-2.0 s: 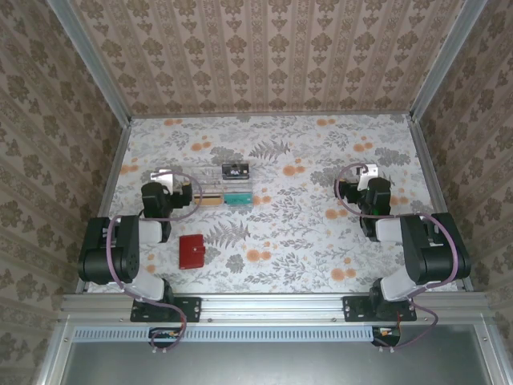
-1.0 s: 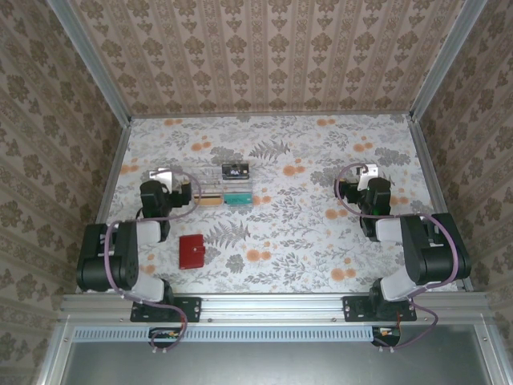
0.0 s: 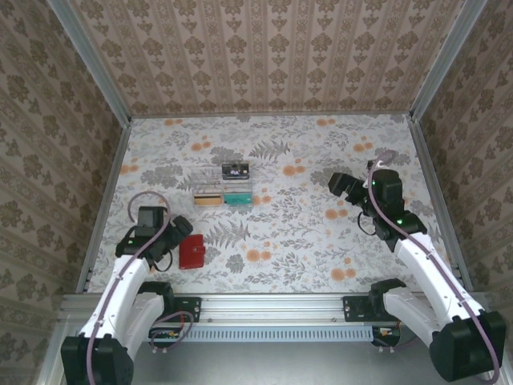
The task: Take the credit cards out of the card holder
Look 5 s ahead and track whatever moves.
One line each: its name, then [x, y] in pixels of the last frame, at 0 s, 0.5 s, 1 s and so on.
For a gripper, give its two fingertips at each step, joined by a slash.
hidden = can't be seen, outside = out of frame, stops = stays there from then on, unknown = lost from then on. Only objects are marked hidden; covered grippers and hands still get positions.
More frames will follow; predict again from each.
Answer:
red card holder: [192, 251] [202, 248] [227, 239] [244, 237] stops
robot's left gripper: [164, 246]/[184, 227] [180, 252]/[203, 239] [215, 236]/[239, 228] [215, 228]/[240, 216] [181, 230]/[204, 214] [178, 238]/[201, 221] [178, 239]/[201, 222] [196, 234]/[209, 224] [227, 230]/[227, 230] [228, 240]/[228, 240] [227, 234]/[227, 234]
robot's right gripper: [334, 177]/[359, 187] [317, 194]/[342, 199] [311, 197]/[337, 200] [283, 213]/[312, 211] [248, 229]/[259, 225] [243, 236]/[252, 231] [243, 237]/[249, 233] [246, 235]/[246, 234] [244, 236]/[245, 236] [245, 235]/[246, 235] [248, 237]/[249, 237]

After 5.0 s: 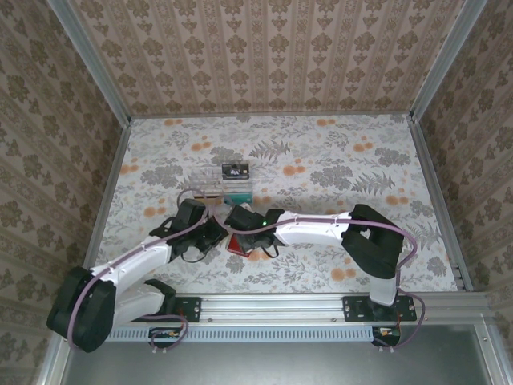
red card holder: [242, 240] [243, 240] [245, 239] [243, 239] [243, 238] [243, 238] [244, 238] [247, 239] [254, 241] [261, 242] [270, 240]
robot's left gripper: [227, 234]/[227, 234] [238, 238]/[238, 238] [242, 236]/[243, 236] [226, 232]/[229, 228] [212, 246]/[215, 241] [212, 245]/[216, 240] [216, 242]/[220, 237] [231, 232]/[234, 229] [230, 235]/[233, 232] [221, 229]/[229, 220] [218, 231]/[228, 222]
robot's right gripper: [248, 237]/[249, 237] [248, 237]/[249, 237] [250, 229]/[250, 229] [244, 233]/[256, 227] [241, 236]/[253, 230] [245, 238]/[253, 233] [249, 235]/[250, 234] [249, 232]/[250, 232] [255, 230]/[256, 230] [255, 220]/[255, 220] [300, 222]/[305, 221]

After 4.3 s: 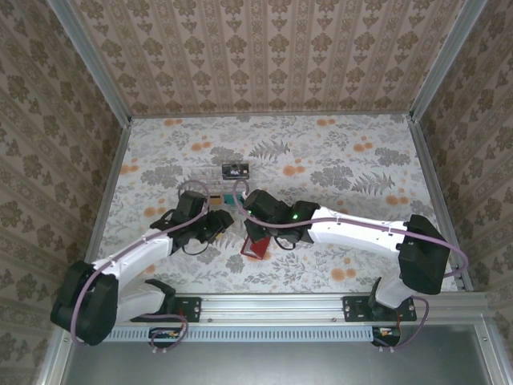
red card holder: [257, 242] [266, 241] [275, 239] [281, 238] [274, 238] [272, 238] [270, 239] [268, 239] [266, 239] stops
robot's left gripper: [224, 230]/[232, 222] [219, 230]/[228, 221] [225, 226]/[236, 218] [242, 228]/[250, 224] [256, 231]/[262, 228] [253, 236]/[260, 233] [259, 237]/[267, 235] [278, 227]/[285, 224] [278, 229]/[285, 227] [271, 222]/[278, 219] [245, 239]/[254, 236]
robot's right gripper: [251, 223]/[252, 222] [283, 219]/[284, 219] [296, 229]/[310, 227] [305, 234]/[309, 234] [299, 233]/[301, 232] [296, 231]/[298, 231] [295, 233]/[297, 232] [293, 229]/[300, 229] [289, 231]/[303, 231] [289, 241]/[295, 241] [289, 241]/[294, 241]

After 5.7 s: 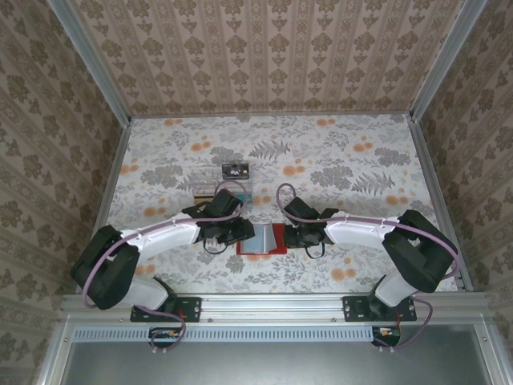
robot's left gripper: [242, 238]/[251, 234] [243, 241]/[251, 238] [248, 240]/[256, 237] [248, 239]/[262, 236] [244, 238]/[258, 236] [241, 237]/[256, 234] [243, 239]/[257, 237] [249, 238]/[262, 236] [250, 237]/[263, 235] [241, 240]/[254, 237] [244, 240]/[257, 238]

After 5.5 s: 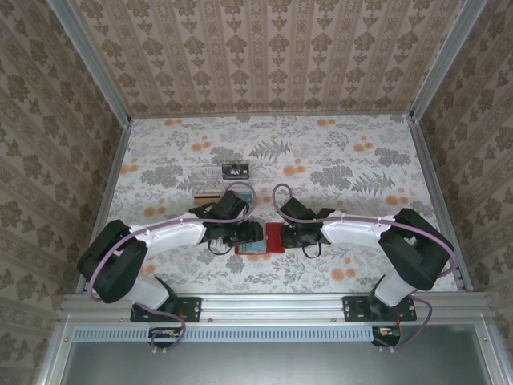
teal credit card: [252, 238] [255, 238] [257, 236] [256, 236] [252, 237] [249, 237] [249, 237] [250, 237] [251, 237] [263, 236] [270, 224]
robot's left gripper: [246, 240]/[260, 237] [247, 240]/[265, 237] [253, 235]/[274, 234] [253, 236]/[274, 235] [237, 231]/[254, 228] [239, 239]/[240, 239] [240, 239]/[240, 239] [240, 239]/[241, 239] [240, 238]/[240, 238] [239, 238]/[240, 238] [231, 233]/[244, 228]
robot's right gripper: [284, 241]/[290, 240] [284, 241]/[290, 240] [284, 240]/[290, 240] [281, 240]/[291, 240] [273, 229]/[282, 229] [260, 234]/[265, 234] [257, 235]/[262, 236] [257, 237]/[260, 238] [260, 237]/[261, 237] [273, 235]/[273, 235] [277, 225]/[278, 225]

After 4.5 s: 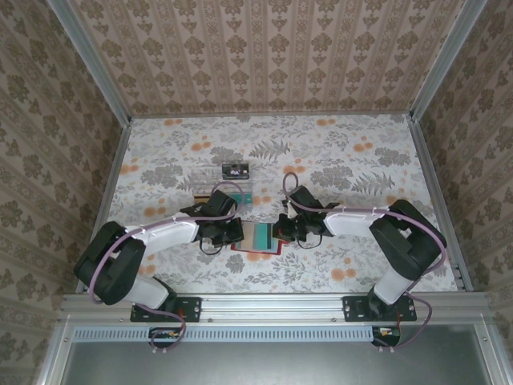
teal credit card: [263, 236] [270, 224] [264, 208] [261, 205] [261, 202] [254, 202] [236, 197] [238, 198] hidden hidden hidden
robot's left gripper: [239, 238]/[240, 238] [231, 233]/[244, 228] [251, 206]/[257, 202] [256, 205]/[259, 203] [256, 203]/[256, 203] [250, 203]/[250, 203] [230, 196]/[230, 196] [237, 203]/[237, 203] [235, 198]/[235, 198] [236, 201]/[236, 201] [236, 195]/[236, 199]
robot's right gripper: [273, 235]/[274, 235] [277, 224]/[278, 225] [273, 207]/[273, 207] [270, 204]/[270, 204] [271, 202]/[271, 202] [272, 197]/[286, 202] [284, 199]/[303, 201] [293, 191]/[313, 194] stops

